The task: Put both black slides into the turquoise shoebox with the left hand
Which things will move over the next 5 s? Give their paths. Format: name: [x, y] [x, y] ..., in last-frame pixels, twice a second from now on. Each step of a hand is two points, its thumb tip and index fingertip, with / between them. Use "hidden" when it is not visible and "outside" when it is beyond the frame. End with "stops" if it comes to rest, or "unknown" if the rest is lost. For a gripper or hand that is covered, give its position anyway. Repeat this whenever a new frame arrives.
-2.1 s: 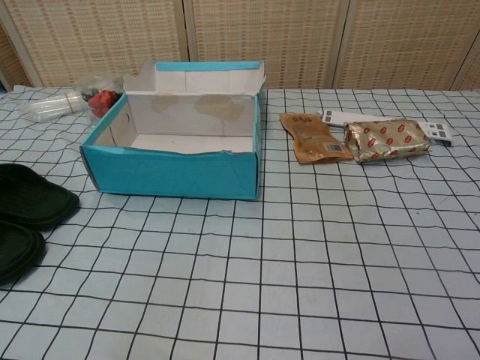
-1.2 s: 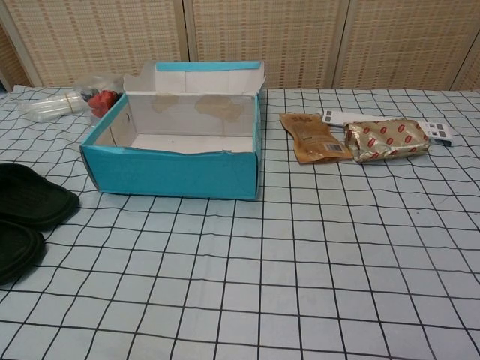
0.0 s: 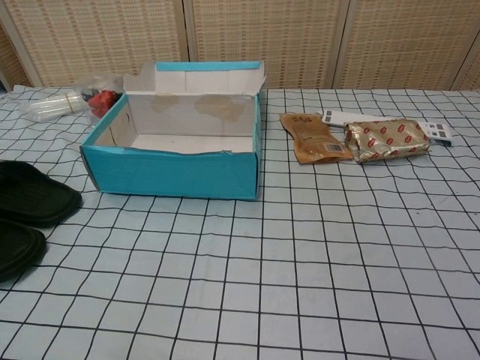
black slide sandal: [17, 248] [17, 247] [17, 243] [11, 211] [47, 131] [140, 87] [188, 86] [191, 99] [174, 120] [171, 132] [163, 141]
turquoise shoebox: [179, 138] [179, 138] [179, 138] [179, 138] [179, 138] [179, 138] [179, 138] [177, 137] [172, 136] [161, 135] [155, 136]
left robot hand: outside outside outside outside [6, 156]/[43, 102] [100, 107]/[142, 65] [158, 98]/[190, 69] [166, 106]/[194, 83] [152, 121]/[176, 102] [150, 137]/[175, 117] [148, 149]/[177, 127]

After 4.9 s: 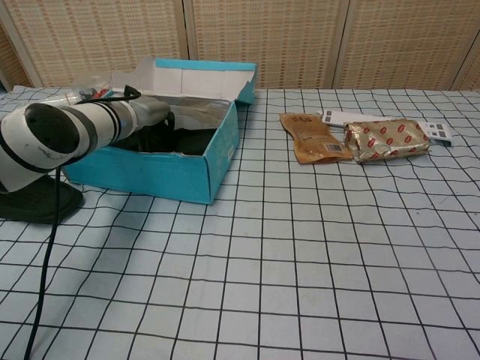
black slide sandal: [159, 141] [177, 142] [185, 139] stops
turquoise shoebox: [152, 136] [167, 137] [174, 138] stops
left robot hand: [145, 148]/[173, 129] [156, 150]/[194, 119] [170, 139]/[200, 91] [115, 145]/[153, 89] [23, 158]/[62, 97] [0, 188]/[27, 136] [0, 199]/[22, 155] [0, 199]/[19, 162] [0, 196]/[25, 160] [0, 195]/[28, 164] [0, 193]/[12, 163]

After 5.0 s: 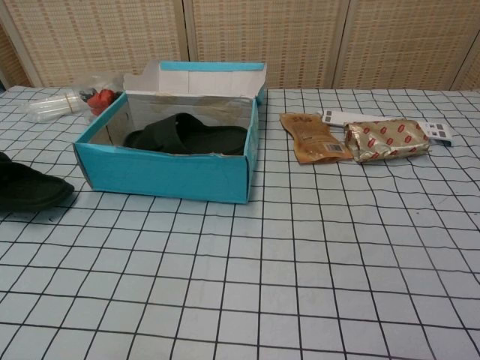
black slide sandal: [28, 187] [29, 166] [29, 130] [51, 87] [128, 76] [170, 96] [158, 119] [158, 131] [168, 131] [171, 135] [169, 145]
left robot hand: [0, 193]/[12, 163] outside outside [7, 58]/[49, 54] [81, 69]/[120, 59] [132, 88]/[168, 79] [129, 107]/[162, 102] [139, 120]/[167, 112] [157, 121]/[179, 108] [161, 124]/[181, 110] [167, 138]/[181, 117]

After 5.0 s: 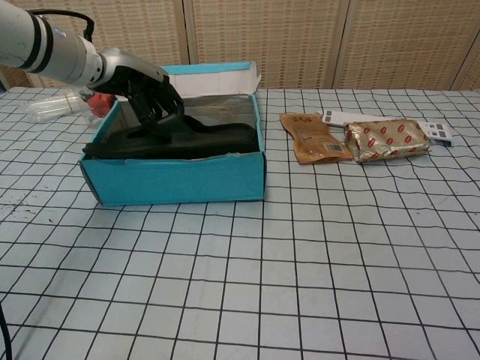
black slide sandal: [189, 139] [187, 140] [181, 140] [178, 141] stops
black slide sandal: [169, 145] [169, 150] [164, 154] [161, 157] [160, 152] [161, 150] [161, 150] [161, 150] [161, 150] [161, 152] [161, 157]
turquoise shoebox: [175, 141] [174, 142] [168, 143] [165, 143] stops
left robot hand: [167, 138]/[181, 117] [165, 150]/[177, 123] [148, 154]/[164, 131] [142, 158]/[159, 137] [153, 142]/[174, 105] [151, 117]/[179, 76] [111, 118]/[144, 81] [99, 143]/[134, 114] [89, 175]/[131, 137] [94, 184]/[136, 145] [95, 201]/[135, 159]

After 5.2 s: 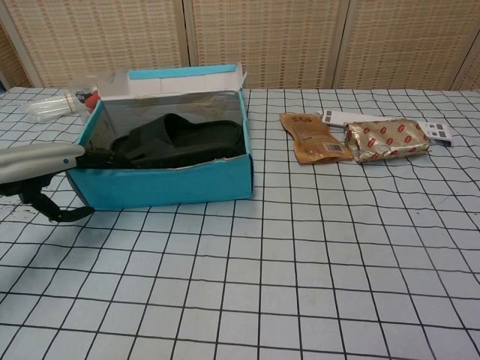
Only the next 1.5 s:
black slide sandal: [161, 160] [159, 156] [163, 155] [172, 153]
turquoise shoebox: [162, 142] [161, 139] [165, 141] [173, 142]
left robot hand: [95, 210]/[133, 167] [96, 208]/[133, 165] [100, 203]/[138, 154] [105, 177]/[145, 121]

